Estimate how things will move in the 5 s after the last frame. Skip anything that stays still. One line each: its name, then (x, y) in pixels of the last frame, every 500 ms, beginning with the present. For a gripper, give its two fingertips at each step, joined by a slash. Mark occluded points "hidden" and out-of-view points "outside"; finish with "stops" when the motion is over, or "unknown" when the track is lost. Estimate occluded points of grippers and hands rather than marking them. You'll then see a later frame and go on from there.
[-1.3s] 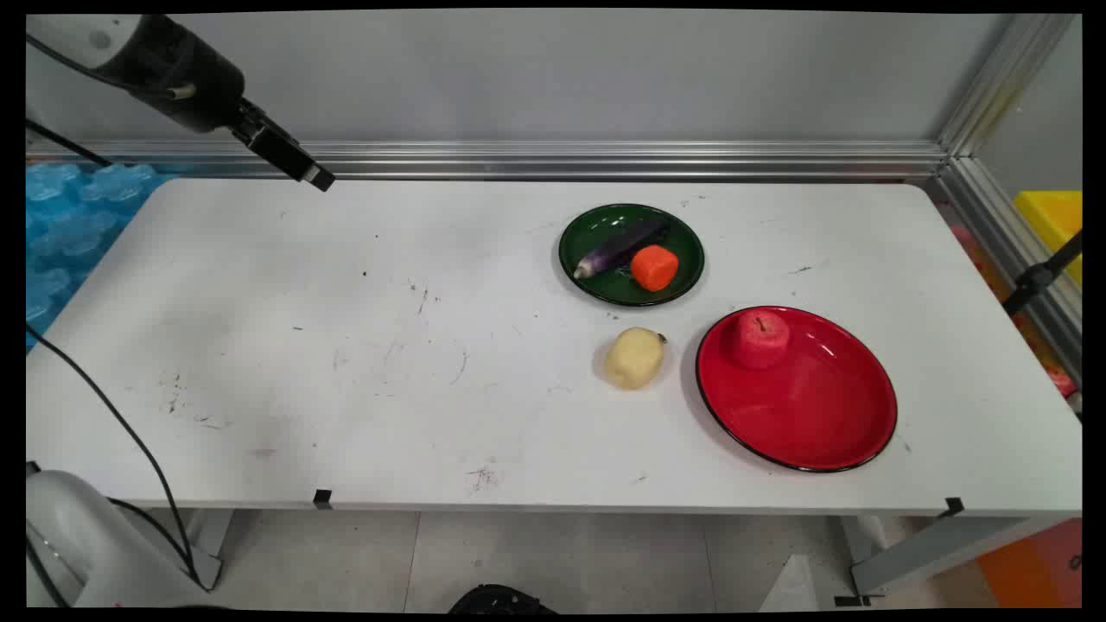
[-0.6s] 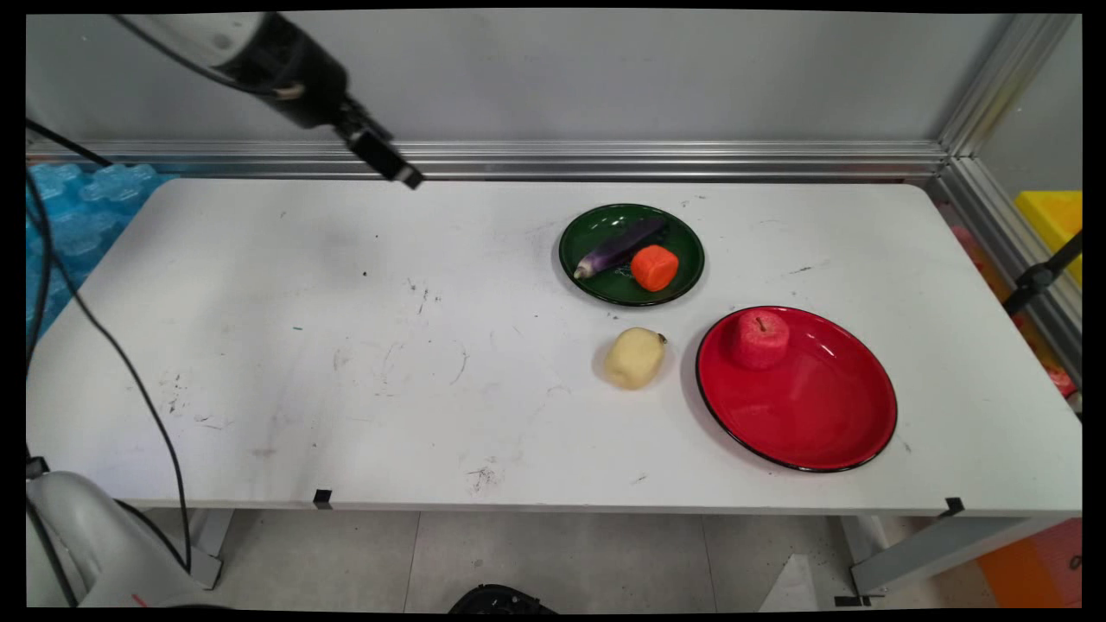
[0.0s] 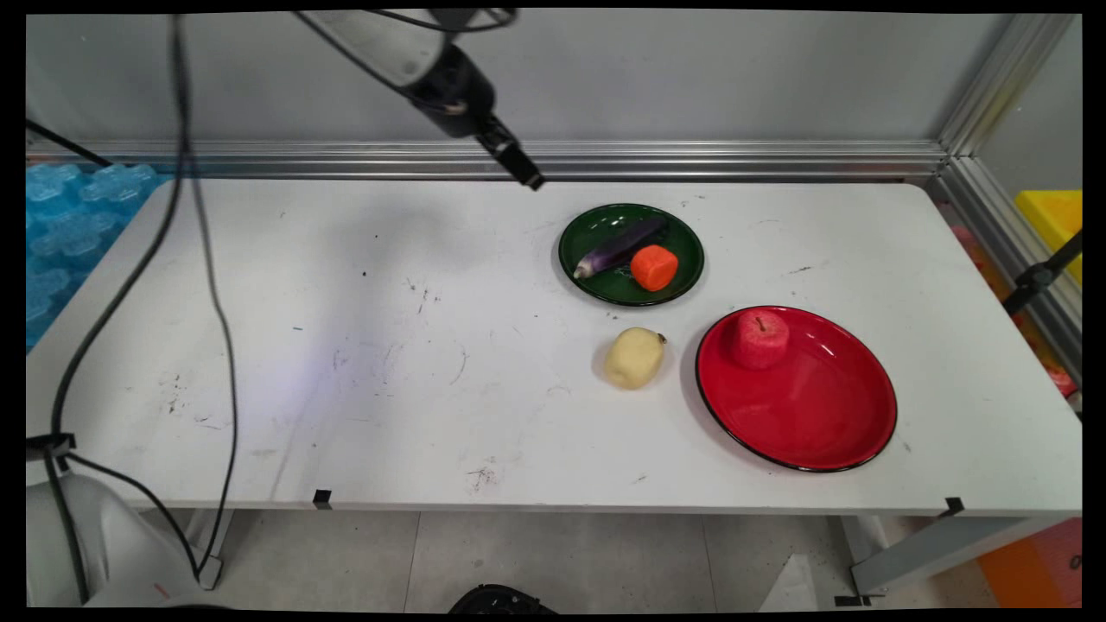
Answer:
purple eggplant: (620, 247) (620, 247) (620, 247) (620, 247) (617, 242) (610, 225) (601, 211) (583, 210) (569, 264) (583, 324) (599, 373)
robot gripper: (534, 185)/(539, 180) (600, 199)/(601, 191) (644, 224)/(632, 212) (652, 239)/(635, 225) (643, 240)/(628, 226) (637, 226)/(624, 210) (628, 215)/(617, 197) (609, 218)/(601, 196) (588, 277)/(588, 251) (600, 341)/(604, 314) (615, 390)/(618, 362)

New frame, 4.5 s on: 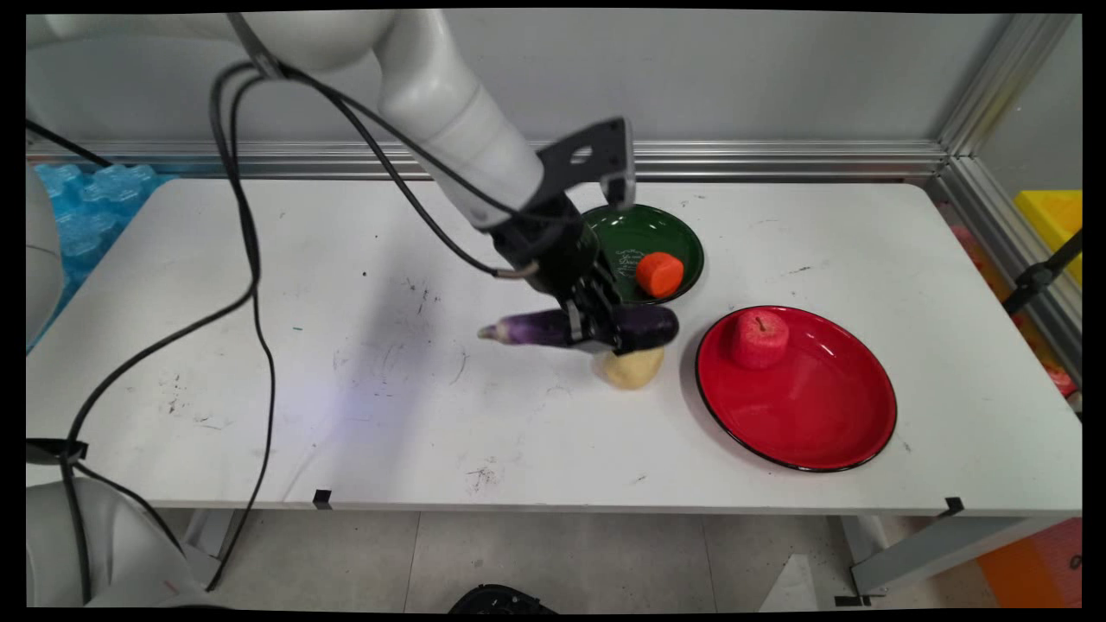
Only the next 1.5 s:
purple eggplant: (584, 328) (600, 376) (614, 407) (619, 429)
robot gripper: (601, 346)/(605, 318) (616, 393)/(619, 365) (626, 425)/(628, 397) (634, 457)/(633, 415)

